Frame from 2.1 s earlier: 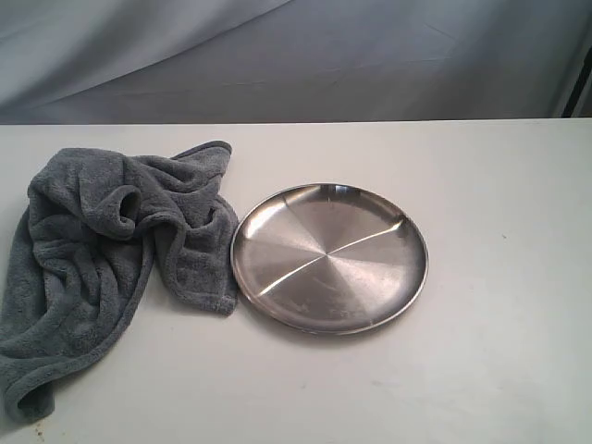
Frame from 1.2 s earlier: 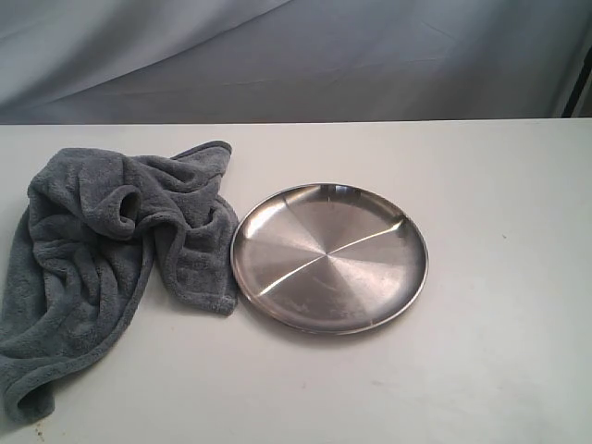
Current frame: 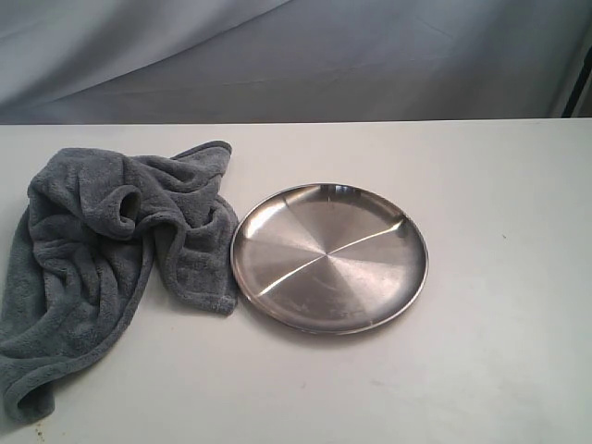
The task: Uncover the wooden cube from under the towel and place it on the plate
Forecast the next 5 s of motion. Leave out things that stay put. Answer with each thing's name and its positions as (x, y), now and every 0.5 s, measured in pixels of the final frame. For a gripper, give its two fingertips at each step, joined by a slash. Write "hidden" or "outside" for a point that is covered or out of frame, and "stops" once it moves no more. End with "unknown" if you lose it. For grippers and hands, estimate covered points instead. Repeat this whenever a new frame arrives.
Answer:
robot's left gripper: outside outside outside outside outside (17, 71)/(17, 71) (52, 129)/(52, 129) (39, 182)/(40, 182) (142, 154)/(142, 154) (117, 73)/(117, 73) (68, 60)/(69, 60)

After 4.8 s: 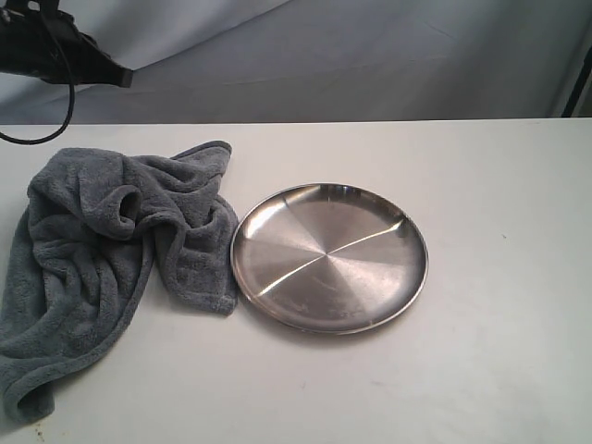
grey towel: (104, 257) (104, 257) (104, 257) (104, 257) (104, 257) (104, 257) (104, 257) (104, 257) (103, 257) (102, 256) (92, 239)
robot's left gripper: (106, 62)/(106, 62) (15, 113)/(15, 113) (4, 176)/(4, 176) (50, 163)/(50, 163) (9, 158)/(74, 173) (14, 184)/(78, 201) (23, 195)/(86, 207) (24, 193)/(88, 203) (38, 198)/(76, 203) (52, 203)/(57, 204) (10, 126)/(16, 127)

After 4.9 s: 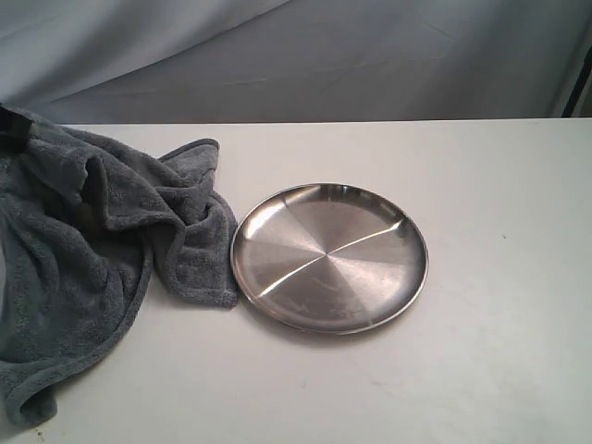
grey towel: (94, 248) (83, 202) (74, 171) (75, 212) (92, 293) (99, 330) (103, 333) (115, 337) (123, 340) (130, 340) (136, 340)
robot's left gripper: (15, 140)/(21, 141) outside outside outside (5, 259)/(11, 260) (34, 310)/(40, 309) (42, 328)/(48, 328) (85, 364)/(90, 365) (108, 366)/(131, 376) (137, 342)/(157, 358) (137, 257)/(146, 265)

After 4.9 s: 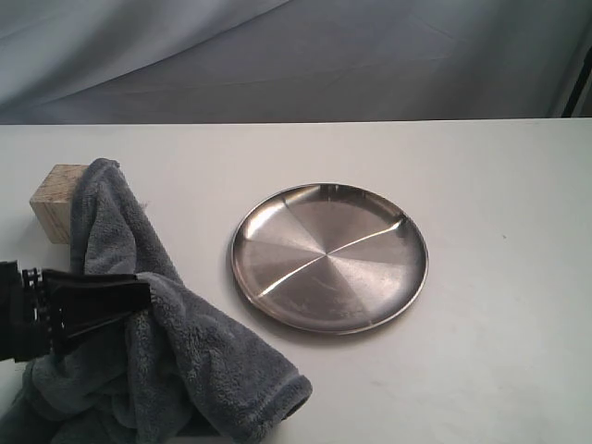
grey towel: (136, 340) (134, 340) (131, 339) (130, 339) (130, 339) (130, 339) (130, 339) (131, 340) (136, 350) (143, 373) (143, 375)
robot's left gripper: (138, 291)/(151, 301) (180, 308)/(181, 308) (127, 291)/(127, 291) (54, 190)/(93, 196) (55, 171)/(113, 180) (64, 174)/(120, 186) (91, 188)/(104, 191) (129, 195)/(133, 196) (137, 264)/(141, 265) (99, 359)/(103, 360) (90, 335)/(142, 355)

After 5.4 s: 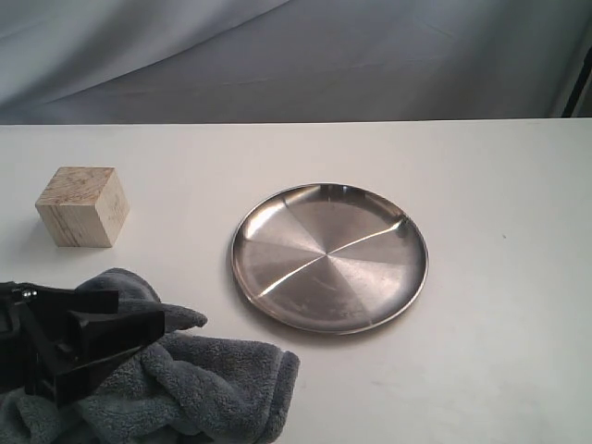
wooden cube: (82, 207) (82, 207) (82, 207) (82, 207) (82, 207) (82, 207) (83, 206) (99, 182) (115, 159) (173, 151) (278, 188)
robot's left gripper: (117, 303)/(161, 326) outside/(54, 176) (72, 115)/(73, 115) (27, 151)/(105, 162) (48, 170)/(121, 185) (44, 170)/(118, 183) (56, 195)/(127, 203) (62, 197)/(120, 204) (63, 155)/(123, 162) (145, 129)/(198, 154) (291, 168)/(339, 202)

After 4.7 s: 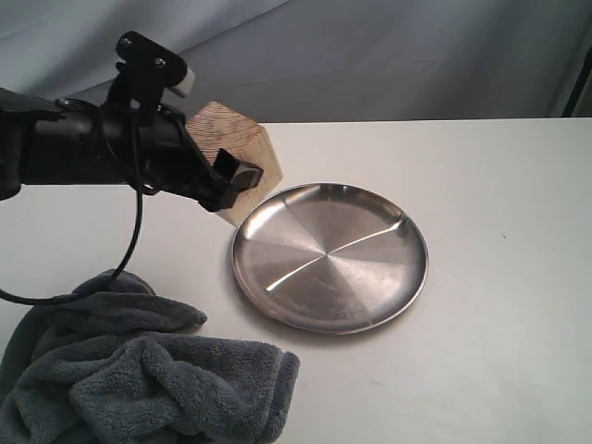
wooden cube: (231, 163) (301, 201) (320, 221) (320, 223) stops
robot's left gripper: (206, 140)/(258, 175) (299, 184)/(345, 215) (302, 201)/(348, 233) (301, 201)/(347, 232) (300, 201)/(348, 232) (297, 191)/(351, 230) (292, 88)/(359, 128) (196, 81)/(226, 96) (120, 122)/(120, 122) (9, 107)/(9, 107) outside

